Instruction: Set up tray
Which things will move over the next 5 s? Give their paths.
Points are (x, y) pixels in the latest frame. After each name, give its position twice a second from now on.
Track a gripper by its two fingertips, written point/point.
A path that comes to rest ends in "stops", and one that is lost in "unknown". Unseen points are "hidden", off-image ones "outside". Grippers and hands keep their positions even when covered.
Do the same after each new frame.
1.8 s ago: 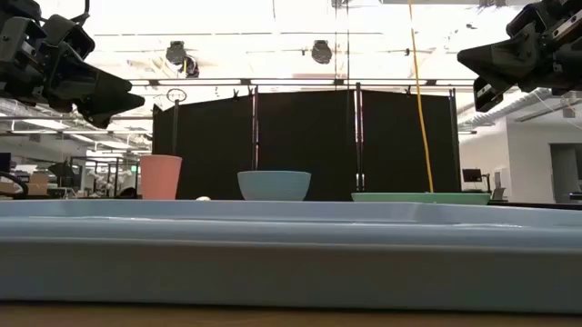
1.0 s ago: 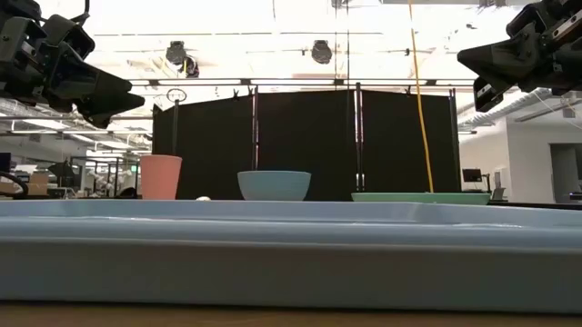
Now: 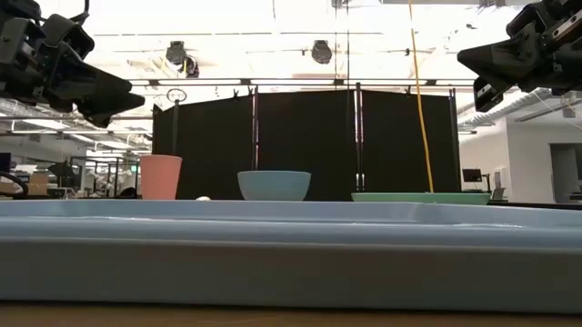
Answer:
robot's left gripper: (166, 95)/(154, 83) (171, 54)/(165, 40) (154, 76)/(161, 66) (120, 75)/(130, 66) (129, 107)/(131, 107) (142, 116)/(143, 116) (155, 153)/(172, 147) (155, 151)/(173, 144) (162, 137)/(179, 128) (146, 142)/(164, 138) (146, 151)/(164, 148)
robot's right gripper: (460, 64)/(460, 64) (460, 64)/(460, 64) (458, 55)/(458, 55) (444, 70)/(444, 70) stops

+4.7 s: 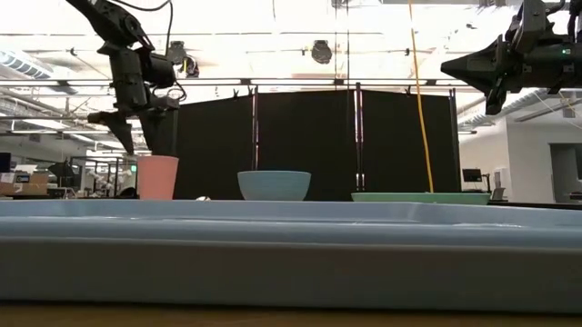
pink cup: (156, 179) (156, 179) (156, 179) (150, 173) (134, 160) (117, 146) (106, 149) (99, 163) (97, 169) stops
robot's left gripper: (147, 148)/(165, 144) (148, 153)/(166, 151) (150, 162)/(167, 160) (154, 160)/(155, 160) (143, 108)/(143, 108) (122, 100)/(122, 100) (121, 126)/(122, 126) (109, 144)/(109, 144) (110, 146)/(115, 145) (103, 144)/(111, 143) (101, 144)/(112, 142)

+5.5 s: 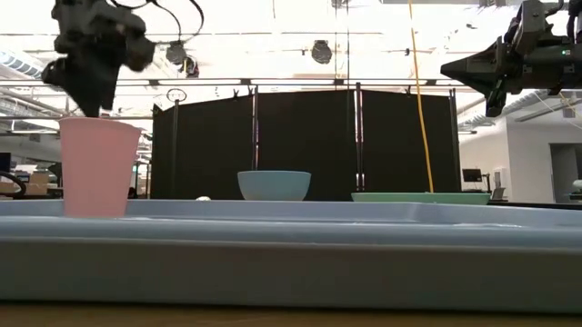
robot's left gripper: (120, 113)/(132, 103) (190, 56)/(199, 45) (192, 85)/(193, 71) (180, 109)/(178, 95) (180, 107)/(177, 93) stops
robot's right gripper: (443, 76)/(443, 76) (443, 69)/(443, 69) (452, 37)/(452, 37) (451, 79)/(451, 79) (467, 136)/(471, 135) (469, 164)/(472, 163) (489, 188)/(494, 187) (491, 186)/(503, 184) (476, 182)/(489, 182) (474, 191)/(487, 191) (464, 197)/(468, 198)

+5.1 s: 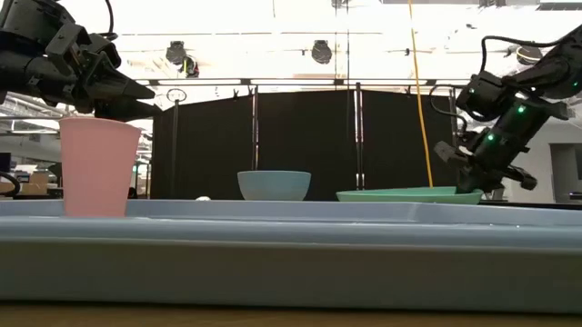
green plate: (409, 197) (393, 154) (377, 116) (360, 78) (280, 105) (185, 148) (160, 167) (157, 183) (153, 188) stops
robot's left gripper: (179, 105)/(174, 91) (179, 105)/(175, 91) (179, 105)/(175, 90) (179, 106)/(175, 90) (179, 106)/(175, 90) (179, 106)/(175, 89) (179, 106)/(175, 89) (178, 106)/(175, 89) (179, 96)/(174, 77) (183, 36)/(182, 35) (218, 76)/(218, 76)
robot's right gripper: (461, 195)/(462, 195) (431, 151)/(431, 151) (409, 87)/(409, 87) (370, 80)/(370, 80) (311, 111)/(311, 111) (269, 141)/(269, 141) (259, 131)/(262, 136) (248, 111)/(256, 125) (254, 117)/(263, 126) (311, 57)/(318, 62) (376, 27)/(379, 37)

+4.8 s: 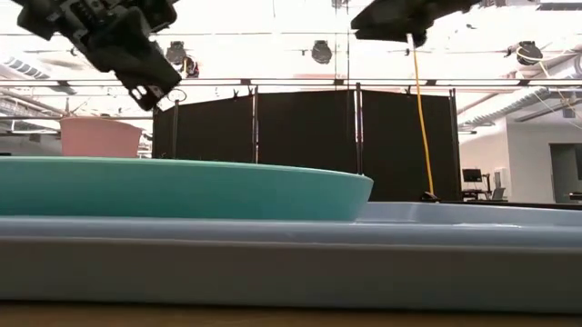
green plate: (153, 190) (153, 190) (137, 190) (121, 189) (105, 189) (90, 189) stops
robot's left gripper: (202, 74)/(202, 74) (218, 113)/(218, 113) (218, 172)/(218, 172) (169, 194)/(169, 194) (91, 200)/(91, 200) (100, 191)/(99, 190) outside (251, 73)/(252, 71) (253, 123)/(256, 119) (240, 147)/(250, 141) (239, 169)/(251, 165)
robot's right gripper: (357, 24)/(362, 33) (383, 35)/(386, 45) (383, 33)/(386, 43) (385, 21)/(387, 33) (385, 21)/(387, 33) (385, 21)/(386, 33) (381, 25)/(384, 36) (381, 35)/(384, 45) stops

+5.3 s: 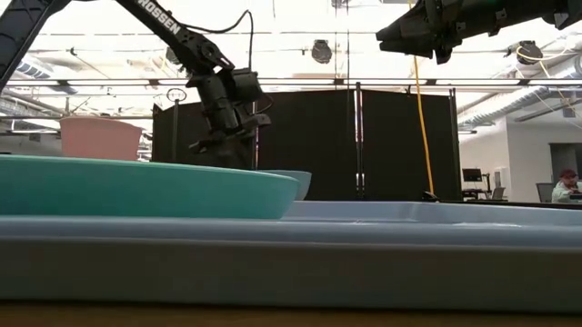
blue bowl: (274, 187) (275, 183) (264, 140) (201, 21) (105, 33) (84, 98) (73, 135) (67, 130) stops
robot's left gripper: (248, 168)/(259, 164) (247, 178)/(258, 174) (260, 145)/(261, 145) (207, 26)/(208, 25) (129, 66)/(129, 65) (101, 111)/(101, 111) (109, 114)/(109, 114) (113, 116)/(113, 114) (168, 63)/(170, 58) (207, 15)/(210, 12) (206, 42)/(207, 36)
robot's right gripper: (381, 35)/(384, 44) (381, 35)/(384, 44) (381, 35)/(384, 44) (381, 35)/(384, 44) (381, 35)/(384, 44) (381, 34)/(384, 44) (381, 35)/(384, 44) (381, 36)/(384, 46) (382, 36)/(385, 45) (414, 55)/(417, 66) (444, 97)/(450, 106)

